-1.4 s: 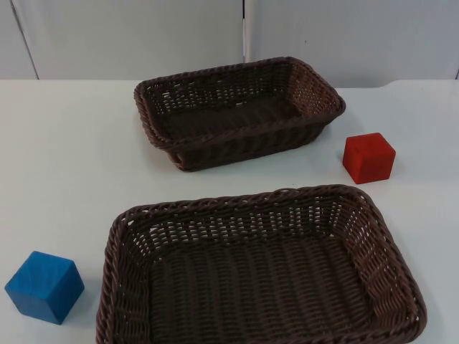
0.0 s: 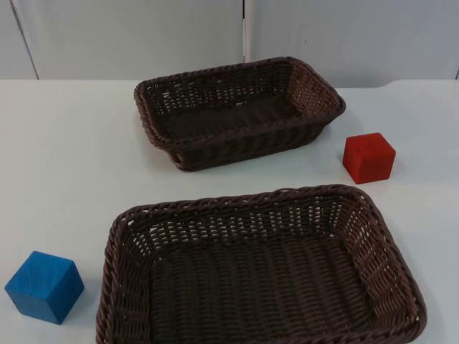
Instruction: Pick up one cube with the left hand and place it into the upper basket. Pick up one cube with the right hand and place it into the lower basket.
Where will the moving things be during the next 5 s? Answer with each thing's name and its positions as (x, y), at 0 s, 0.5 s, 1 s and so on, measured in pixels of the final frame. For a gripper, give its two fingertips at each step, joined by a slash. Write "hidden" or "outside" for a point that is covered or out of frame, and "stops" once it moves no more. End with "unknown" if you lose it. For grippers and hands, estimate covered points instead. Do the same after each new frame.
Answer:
blue cube: (44, 287) (44, 287) (44, 287) (44, 287) (44, 287) (44, 287) (44, 287) (44, 287) (39, 283) (29, 242) (15, 152)
robot's left gripper: outside outside outside/(43, 136) outside/(59, 190) (1, 225)/(70, 215) (6, 263)/(75, 252) (7, 281)/(74, 273) (3, 290)/(69, 286) (14, 291)/(57, 288) (17, 257)/(57, 252) outside/(30, 148)

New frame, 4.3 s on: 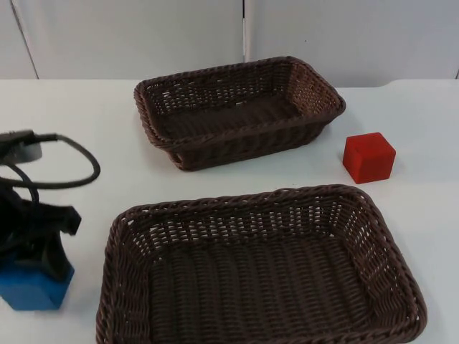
blue cube: (34, 278) (21, 188) (7, 128) (1, 113) (2, 92) hidden (40, 0) (94, 6) (150, 14) (178, 31) (200, 63)
robot's left gripper: (18, 284)/(58, 280) (3, 196)/(45, 190) outside/(2, 105) outside outside/(8, 99) outside outside outside (140, 9)/(173, 6) (171, 24)/(200, 22) (189, 56)/(215, 54)

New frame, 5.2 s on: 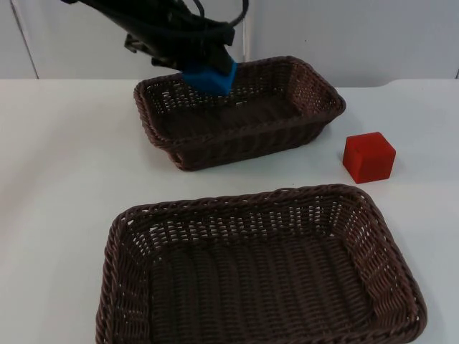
blue cube: (209, 73) (224, 100) (222, 100) (221, 107) (224, 118) (231, 118) stops
robot's left gripper: (201, 69)/(226, 68) (214, 95)/(239, 94) (213, 94)/(238, 95) (211, 95)/(236, 96) (212, 114)/(236, 115) (206, 87)/(248, 88) outside outside outside outside outside

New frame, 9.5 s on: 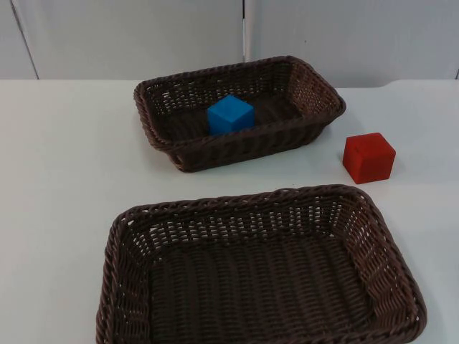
red cube: (369, 158) (369, 158) (369, 158) (369, 158) (369, 158) (369, 158) (369, 158) (369, 158) (369, 158) (374, 149) (403, 100)
robot's right gripper: outside outside outside outside outside (397, 110)/(458, 99) (366, 124)/(421, 112) (344, 149)/(394, 138) (341, 164)/(390, 152) (356, 167)/(382, 161) (385, 109)/(415, 103)

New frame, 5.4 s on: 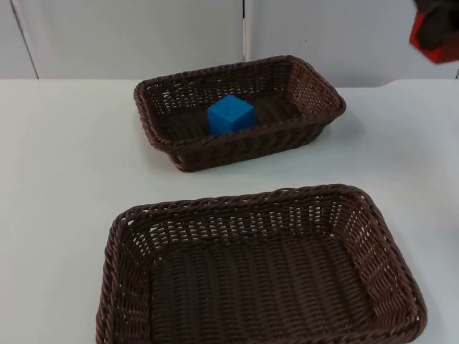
red cube: (440, 34) (435, 50) (429, 67) (423, 84) (327, 128) (309, 140) (292, 177) (277, 220) (271, 255) (270, 269) (271, 286)
robot's right gripper: (426, 45)/outside (453, 28)/outside (440, 41)/outside (412, 93)/(446, 88) (307, 151)/(337, 132) (294, 161)/(324, 139) (281, 154)/(312, 133) (262, 229)/(290, 207) (257, 272)/(283, 250) (257, 283)/(283, 261) (252, 287)/(287, 257)

